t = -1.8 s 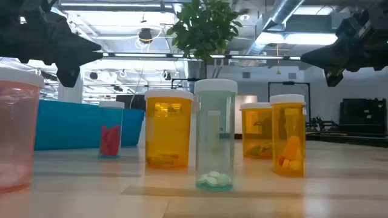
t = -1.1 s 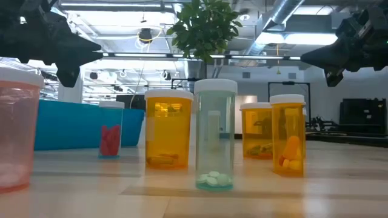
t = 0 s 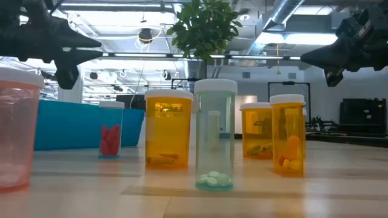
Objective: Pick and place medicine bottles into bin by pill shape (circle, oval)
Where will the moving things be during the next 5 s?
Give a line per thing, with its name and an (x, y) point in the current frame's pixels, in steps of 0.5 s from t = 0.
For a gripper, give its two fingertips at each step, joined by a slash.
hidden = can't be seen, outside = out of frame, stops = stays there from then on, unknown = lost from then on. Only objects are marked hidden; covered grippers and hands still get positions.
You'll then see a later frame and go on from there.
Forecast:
robot's left gripper: (103, 53)/(101, 46) (105, 57)/(104, 50) (106, 43)/(105, 32) outside outside (132, 3)/outside (138, 47)/(120, 30) (132, 83)/(112, 71) (143, 82)/(125, 70) (137, 96)/(116, 86) (129, 107)/(106, 101)
robot's right gripper: (301, 61)/(301, 62) (301, 61)/(301, 62) (301, 38)/(301, 39) (311, 3)/(306, 14) outside outside stops

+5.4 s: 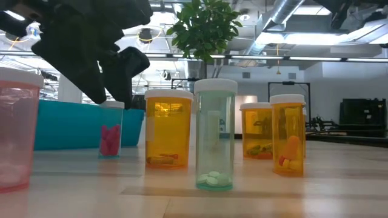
blue bottle with red pills: (111, 130) (111, 130) (114, 127) (113, 121) (111, 115) (110, 108) hidden hidden hidden hidden hidden
robot's left gripper: (130, 110)/(106, 105) (129, 114)/(106, 109) (125, 113)/(114, 110) (144, 59)/(139, 52) (114, 57)/(115, 54) (113, 93)/(115, 93) (111, 104)/(111, 105) (111, 113)/(111, 115) (111, 116)/(112, 118) (111, 116)/(113, 118) (116, 107)/(119, 109)

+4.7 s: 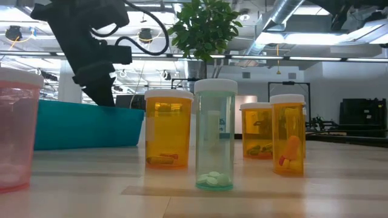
wide amber bottle with capsules: (168, 129) (168, 129) (168, 129) (168, 129) (168, 129) (168, 129) (168, 129) (168, 129) (172, 126) (156, 83) (130, 51)
robot's left gripper: (113, 114)/(116, 116) (115, 100)/(117, 102) (149, 29)/(150, 8) (174, 1)/outside (188, 61)/(180, 27) (192, 77)/(176, 55) (192, 97)/(173, 84) (189, 110)/(168, 104) (182, 113)/(170, 111) (181, 73)/(184, 60) (112, 42)/(118, 34)

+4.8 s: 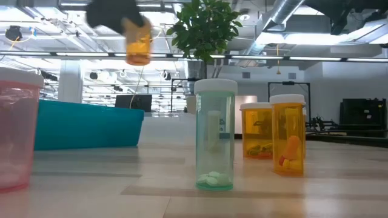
wide amber bottle with capsules: (138, 41) (119, 66) (101, 92) (82, 118) hidden hidden hidden hidden hidden hidden hidden
robot's left gripper: (137, 40)/(143, 27) (89, 69)/(97, 66) (84, 94)/(93, 94) (83, 104)/(91, 106) (87, 106)/(96, 106) (87, 106)/(96, 106) (82, 111)/(91, 112) (82, 111)/(91, 112) (82, 111)/(91, 112) (82, 111)/(91, 112) (85, 111)/(94, 113)

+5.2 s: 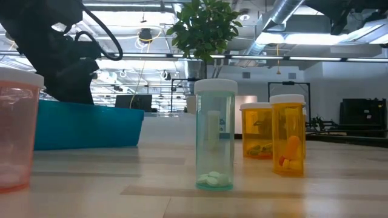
robot's left gripper: (85, 112)/(94, 114) (82, 119)/(92, 120) (79, 121)/(94, 121) (87, 108)/(100, 105) (88, 91)/(98, 88) (126, 48)/(136, 33) (204, 29)/(215, 2) (249, 41)/(265, 23) (251, 47)/(266, 29) (246, 53)/(259, 33) (256, 76)/(270, 61)

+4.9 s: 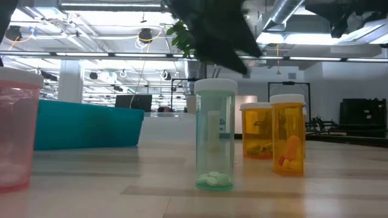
amber bottle with green capsules: (258, 131) (258, 131) (258, 131) (258, 131) (258, 131) (258, 131) (258, 131) (258, 131) (258, 131) (257, 129) (254, 121)
robot's left gripper: (249, 72)/(262, 57) (266, 75)/(281, 57) (268, 73)/(281, 55) (271, 95)/(281, 83) (264, 103)/(271, 98) (265, 107)/(272, 102) (264, 108)/(269, 105) (264, 108)/(268, 105) (275, 116)/(281, 112) (271, 116)/(277, 114) (268, 111)/(272, 109)

